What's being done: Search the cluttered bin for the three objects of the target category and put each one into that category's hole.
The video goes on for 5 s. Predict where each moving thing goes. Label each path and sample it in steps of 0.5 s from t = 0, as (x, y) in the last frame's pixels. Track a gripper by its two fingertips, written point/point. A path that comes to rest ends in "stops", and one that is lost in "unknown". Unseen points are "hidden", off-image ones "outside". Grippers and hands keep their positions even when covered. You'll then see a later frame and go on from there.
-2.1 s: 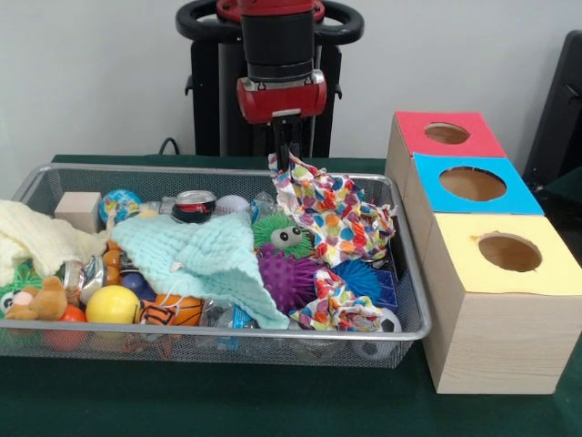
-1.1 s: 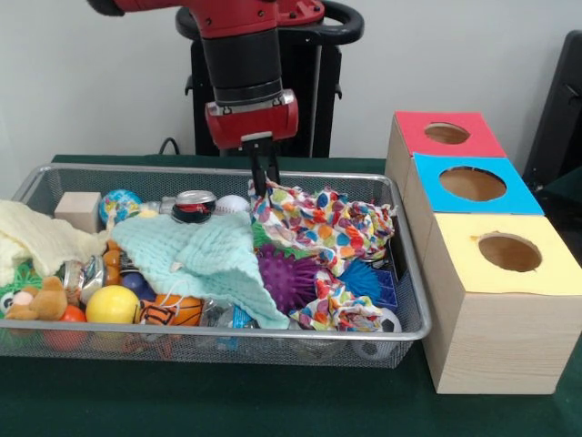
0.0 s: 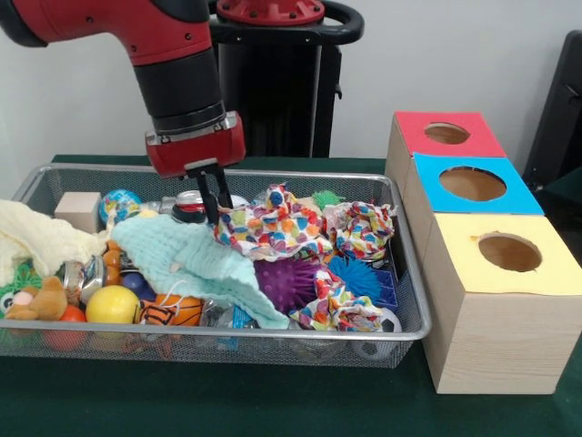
colorful polka-dot cloth: (271, 228) (243, 225) (177, 219) (123, 215) (137, 218) (186, 242) (204, 245) (207, 243) (204, 239) stops
gripper: (219, 223)/(219, 223) (182, 220)/(182, 220) (97, 198)/(97, 198) (58, 183)/(58, 183) (86, 189)/(86, 189) (207, 216)/(181, 224) (251, 223)/(222, 234) (251, 217)/(223, 227) (260, 184)/(233, 192) (272, 149)/(248, 156) (287, 154)/(263, 160)

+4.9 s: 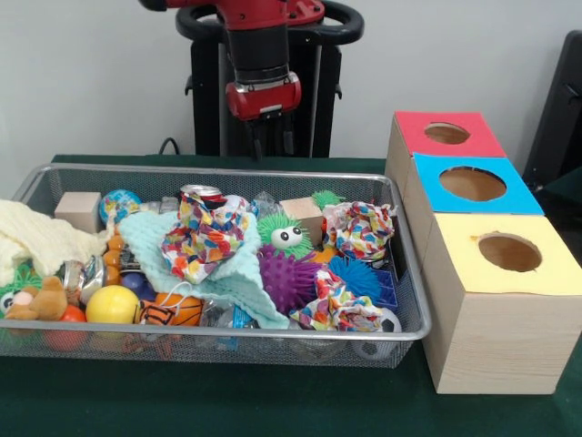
gripper: (284, 152)/(261, 159) (278, 153)/(253, 159) (250, 140)/(223, 143) (267, 145)/(240, 150) (288, 163)/(263, 169) (289, 163)/(263, 169) (289, 163)/(263, 169) (265, 148)/(237, 153) (256, 171)/(228, 176) (278, 215)/(250, 222) (287, 233)/(258, 240)

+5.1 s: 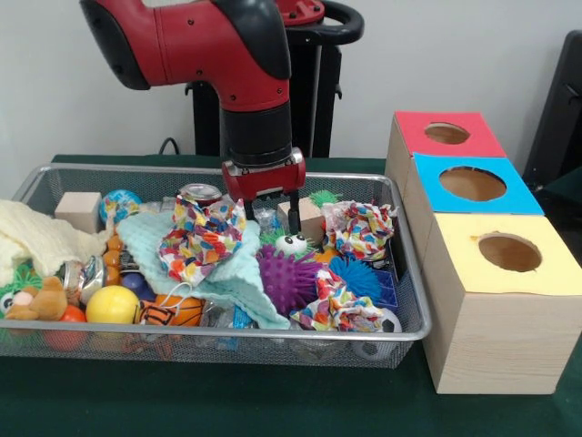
green spiky ball with eyes: (286, 249) (286, 250) (287, 252) (287, 252) (286, 246) (285, 236) (283, 232) (286, 235) (288, 239) stops
gripper: (288, 233)/(260, 241) (287, 239)/(259, 246) (274, 252)/(274, 252) (274, 252)/(274, 252) (270, 244)/(270, 244) (266, 225)/(266, 225) (269, 216)/(269, 216) (289, 213)/(257, 218) (292, 214)/(259, 219) (287, 225)/(253, 230) (278, 248)/(247, 253)

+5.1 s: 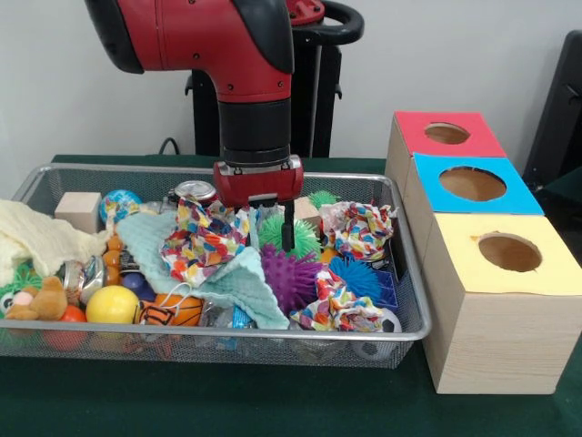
green spiky ball with eyes: (288, 239) (288, 237) (288, 238) (288, 239) (287, 241) (288, 243) (288, 239) (287, 237) (275, 226) (254, 213) (251, 217)
gripper: (280, 250)/(248, 255) (279, 231)/(249, 235) (283, 211)/(253, 216) (280, 210)/(250, 214) (289, 220)/(261, 225) (297, 239)/(268, 244) (285, 244)/(285, 244) (284, 242)/(284, 242) (268, 225)/(267, 225) (238, 202)/(238, 202) (251, 200)/(220, 201)

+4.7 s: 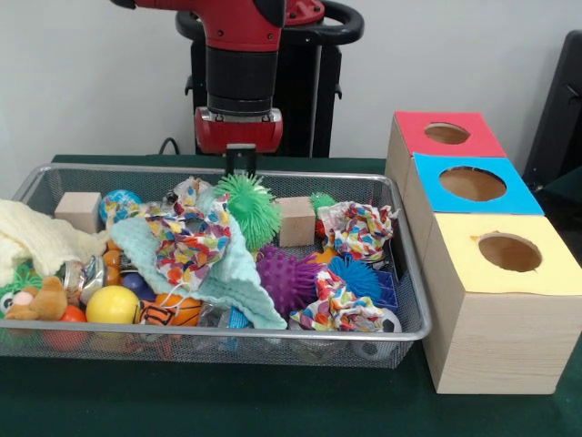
colorful polka-dot cloth: (189, 240) (195, 242) (195, 242) (198, 241) stops
green spiky ball with eyes: (246, 210) (254, 222) (256, 223) (267, 229) (276, 236) (277, 238) (275, 236) (275, 235) (276, 236) (279, 239) (281, 241)
gripper: (237, 201)/(235, 201) (253, 200)/(222, 202) (259, 201)/(228, 204) (269, 209)/(239, 212) (288, 233)/(260, 236) (287, 236)/(259, 238) (280, 232)/(252, 233) (278, 228)/(250, 230) (268, 225)/(259, 225) (260, 221)/(260, 221) (260, 219)/(260, 219)

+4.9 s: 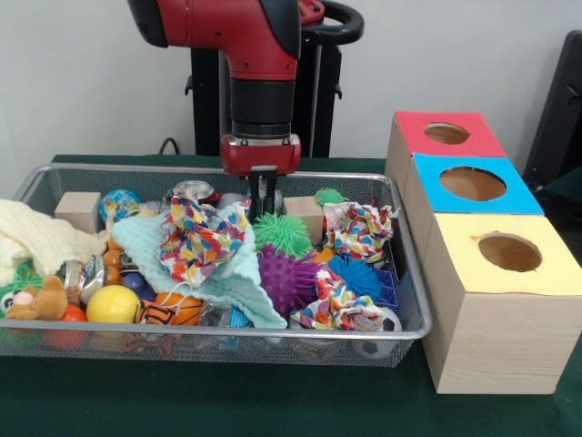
green spiky ball with eyes: (280, 239) (283, 246) (286, 250) (295, 250) (298, 250) (291, 247) (286, 245) stops
crushed clear plastic bottle: (266, 208) hidden (255, 237) hidden (256, 229) (262, 220) (266, 212) (267, 212) (268, 214) stops
gripper: (260, 219)/(260, 219) (254, 253)/(254, 253) (251, 270)/(251, 270) (267, 273)/(249, 278) (268, 265)/(241, 271) (265, 226)/(235, 232) (270, 201)/(243, 206) (273, 192)/(248, 196) (276, 194)/(250, 197) (278, 196)/(252, 199) (281, 197)/(255, 200)

